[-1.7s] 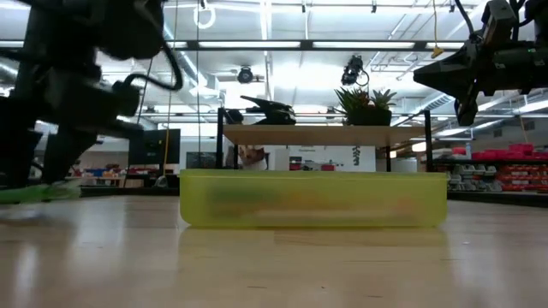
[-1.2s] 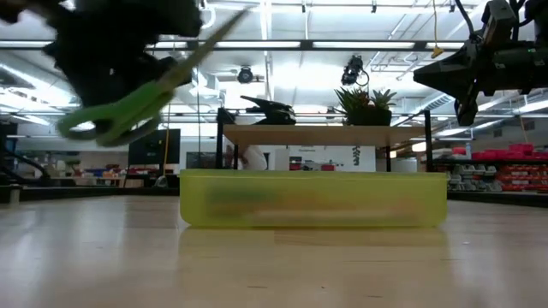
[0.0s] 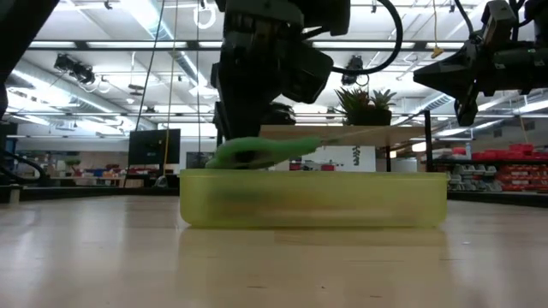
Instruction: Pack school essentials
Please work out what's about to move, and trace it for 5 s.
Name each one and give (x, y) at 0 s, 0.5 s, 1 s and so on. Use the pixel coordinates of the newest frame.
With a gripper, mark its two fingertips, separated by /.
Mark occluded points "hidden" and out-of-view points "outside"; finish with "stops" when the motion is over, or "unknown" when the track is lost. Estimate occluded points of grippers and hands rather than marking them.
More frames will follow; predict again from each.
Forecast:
green-handled scissors: (278, 149) (279, 184) (287, 193) (287, 193) (287, 194) (287, 197) (287, 201) stops
robot's left gripper: (240, 168)/(243, 161) (239, 170)/(247, 157) (250, 143)/(252, 132) (348, 139)/(356, 128) (350, 168)/(357, 160) (330, 158)/(332, 152) (238, 127)/(237, 125) (62, 139)/(55, 134) outside outside outside

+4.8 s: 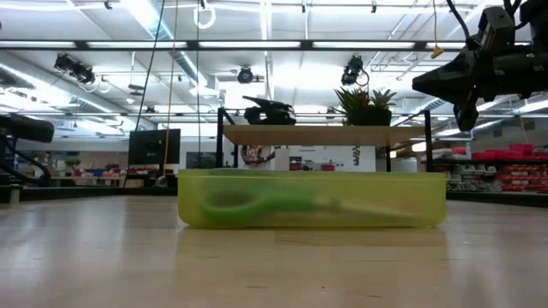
robot's left gripper: outside outside outside (8, 192)/(7, 192) (28, 166)/outside (16, 192)/outside (10, 216)/outside outside outside (19, 215)/(18, 215) (50, 186)/(39, 186)

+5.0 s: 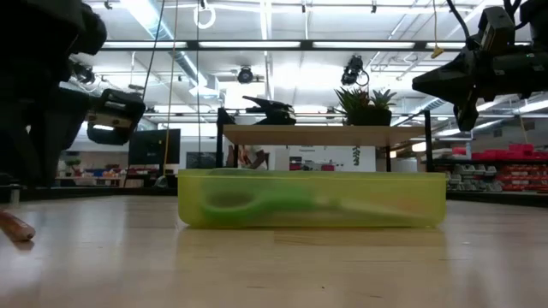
orange pencil: (9, 223) (9, 223) (9, 223) (9, 223) (7, 224) (6, 224) (12, 224) (14, 228) (48, 224) (108, 168) (168, 112)
robot's left gripper: (50, 186)/(39, 186) (88, 183)/(43, 182) (57, 177)/outside (73, 191)/(2, 192) (35, 202)/outside (39, 237)/outside (27, 261)/outside (11, 271)/outside (51, 228)/(43, 229) (69, 187)/(62, 187) (174, 79)/(168, 77)

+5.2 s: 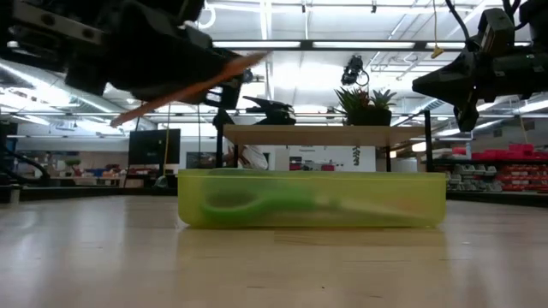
orange pencil: (192, 89) (234, 90) (277, 91) (297, 86) (297, 86) (295, 90) (292, 95) (318, 130) (315, 201) (311, 206) (311, 206)
robot's left gripper: (226, 72)/(220, 69) (304, 80)/(302, 77) (345, 107)/(347, 104) (346, 104)/(349, 99) (347, 103)/(349, 98) (347, 102)/(349, 97) (350, 103)/(352, 99) (388, 127)/(392, 123) (386, 128)/(404, 108) (313, 75)/(320, 62) (224, 64)/(225, 58)

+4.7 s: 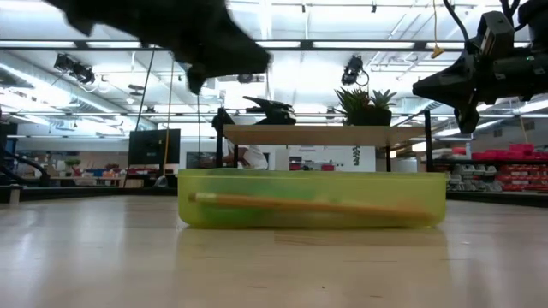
robot's left gripper: (270, 68)/(273, 59) (205, 64)/(205, 62) (167, 68)/(167, 67) (148, 62)/(148, 62) (149, 70)/(149, 70) (147, 82)/(147, 80) stops

